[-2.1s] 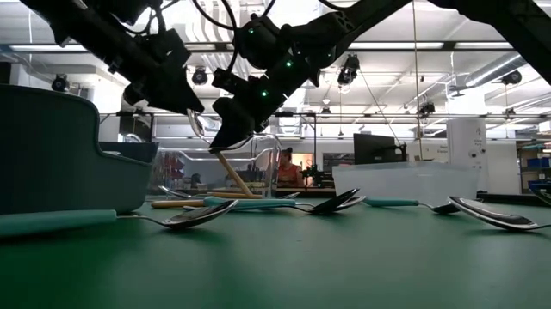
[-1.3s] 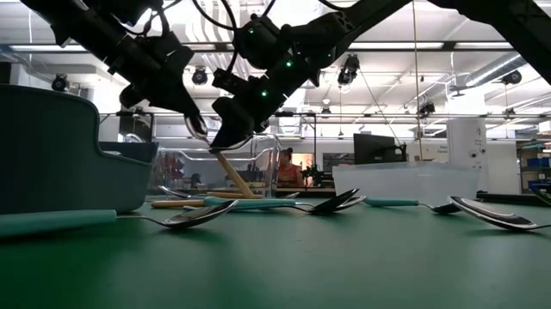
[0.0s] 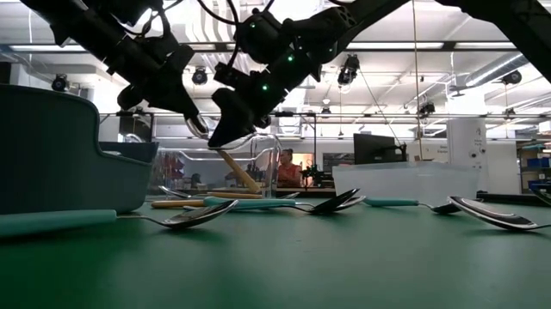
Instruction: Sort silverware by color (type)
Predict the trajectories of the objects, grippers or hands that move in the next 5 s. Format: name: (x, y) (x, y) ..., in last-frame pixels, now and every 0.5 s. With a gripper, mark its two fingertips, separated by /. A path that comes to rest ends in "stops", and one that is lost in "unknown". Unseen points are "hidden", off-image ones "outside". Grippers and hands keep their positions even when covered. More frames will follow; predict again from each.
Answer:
wooden-handled spoon: (221, 153) (214, 160) (212, 165) (210, 166) (206, 178) (201, 195) stops
robot's left gripper: (197, 113)/(197, 113) (185, 126)/(185, 126) (179, 131)/(179, 131) (177, 133)/(177, 133) (175, 134)/(177, 134) (174, 135)/(178, 134) (189, 110)/(193, 110) (203, 90)/(206, 89) (207, 84)/(209, 82) stops
robot's right gripper: (211, 145)/(216, 144) (219, 118)/(226, 120) (259, 73)/(263, 77) (274, 42)/(277, 49) (278, 45)/(281, 51) (281, 46)/(284, 53) (296, 46)/(299, 53) (320, 48)/(322, 53) (355, 80)/(356, 83) (401, 140)/(403, 141) (435, 177)/(443, 176)

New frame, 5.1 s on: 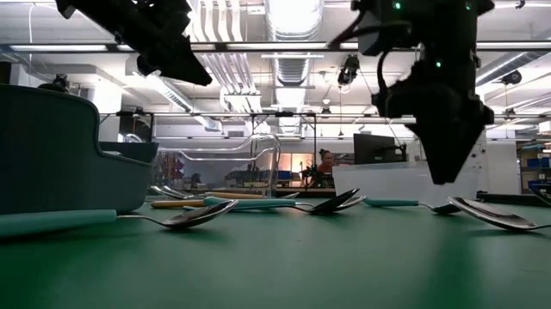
teal-handled spoon: (418, 204) (418, 204) (418, 204) (418, 204) (415, 205) (402, 187) (381, 142) (360, 119) (337, 104) (326, 105) (318, 105)
robot's left gripper: (207, 83)/(210, 81) (208, 82)/(210, 81) (208, 81)/(211, 80) (208, 80)/(211, 79) (208, 81)/(211, 79) (211, 77)/(214, 76) (239, 51)/(240, 47) (273, 58)/(274, 53) (304, 84)/(303, 84) (307, 103)/(305, 105) (305, 107)/(305, 108)
robot's right gripper: (441, 186)/(450, 184) (420, 198)/(432, 197) (415, 208)/(427, 206) (417, 218)/(425, 216) (418, 218)/(419, 218) (409, 194)/(409, 194) (387, 149)/(388, 149) (364, 124)/(364, 124) (348, 113)/(348, 114) (340, 115)/(340, 115) (335, 113)/(335, 113)

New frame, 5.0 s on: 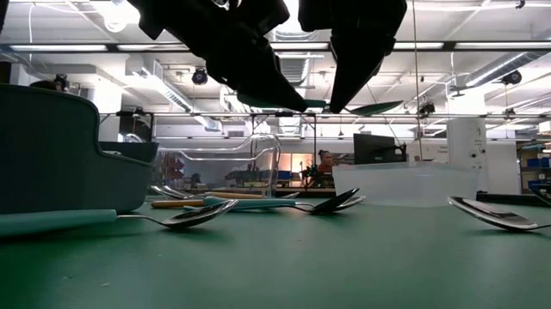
teal-handled spoon: (318, 105) (313, 104) (272, 89) (182, 37) (102, 45) (53, 51) hidden hidden hidden hidden hidden
robot's left gripper: (305, 107)/(305, 108) (303, 107)/(303, 108) (269, 94)/(270, 94) (178, 44)/(180, 39) (74, 35)/(76, 30) (15, 35)/(17, 31) (30, 78)/(34, 76) (32, 116)/(36, 116) (39, 129)/(44, 130) stops
robot's right gripper: (335, 113)/(335, 113) (331, 110)/(332, 112) (331, 56)/(332, 62) (324, 30)/(326, 34) (326, 37)/(327, 40) (330, 45)/(331, 48) (337, 72)/(338, 74) stops

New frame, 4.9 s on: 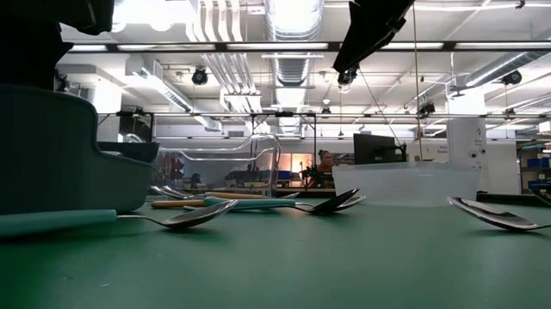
robot's left gripper: (39, 131)/(45, 132) (39, 131)/(45, 132) (85, 105)/(88, 105) (153, 69)/(153, 69) (180, 47)/(180, 47) (185, 36)/(185, 36) (173, 30)/(173, 30) (177, 31)/(177, 31) (179, 33)/(179, 33) (183, 7)/(183, 7) outside
robot's right gripper: (337, 71)/(339, 73) (337, 72)/(339, 74) (338, 73)/(341, 75) (357, 80)/(357, 83) (352, 81)/(355, 85) (344, 90)/(350, 95) (360, 99)/(369, 106) (346, 93)/(356, 101) (356, 94)/(366, 103) (450, 104)/(461, 113) outside

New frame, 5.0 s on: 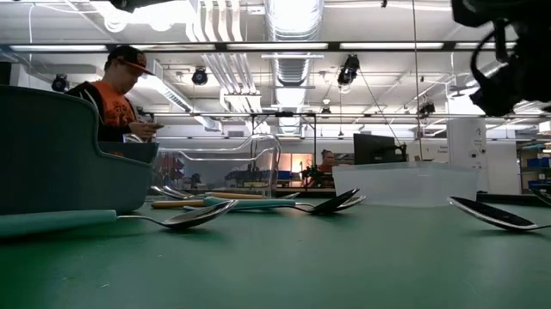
all-metal spoon: (545, 197) (545, 197) (545, 197) (535, 201) (525, 205) (517, 208) (517, 208) (514, 208) (487, 191) (396, 98) (334, 37)
robot's left gripper: outside outside outside (193, 2)/(193, 2) outside outside (233, 1)/(235, 0) (232, 9)/(235, 11) outside outside (282, 16)/(282, 10)
robot's right gripper: outside outside outside outside (455, 119)/(455, 119) (485, 152)/(493, 155) (494, 190)/(540, 196) (522, 230)/(542, 229) (501, 214)/(503, 214) (370, 68)/(371, 68) (322, 20)/(322, 20)

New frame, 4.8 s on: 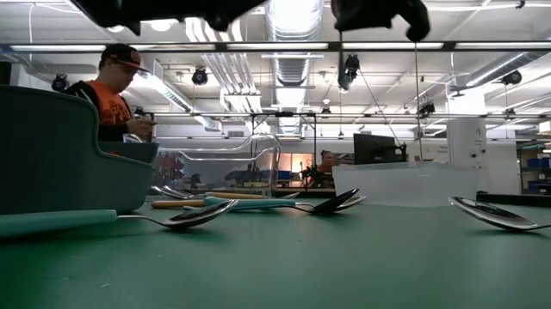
all-metal spoon: (341, 39) (324, 34) (319, 31) (312, 37) (307, 42) (303, 46) (299, 51) (292, 49) (295, 53) (292, 43) (303, 39)
robot's left gripper: outside (298, 27)/(301, 15) (320, 47)/(327, 36) (322, 47)/(323, 46) (321, 46)/(321, 46) (324, 36)/(324, 36) (316, 25)/(316, 25) (315, 24)/(315, 24) (314, 18)/(314, 18) (313, 17)/(313, 16) (278, 9)/outside
robot's right gripper: (335, 29)/(336, 29) (317, 25)/(318, 25) (315, 19)/(315, 20) (310, 22)/(311, 22) (307, 27)/(312, 31) (305, 28)/(306, 29) (300, 23)/(301, 23) (298, 20)/(299, 21) (287, 15)/(295, 21) (286, 8)/(286, 8) outside

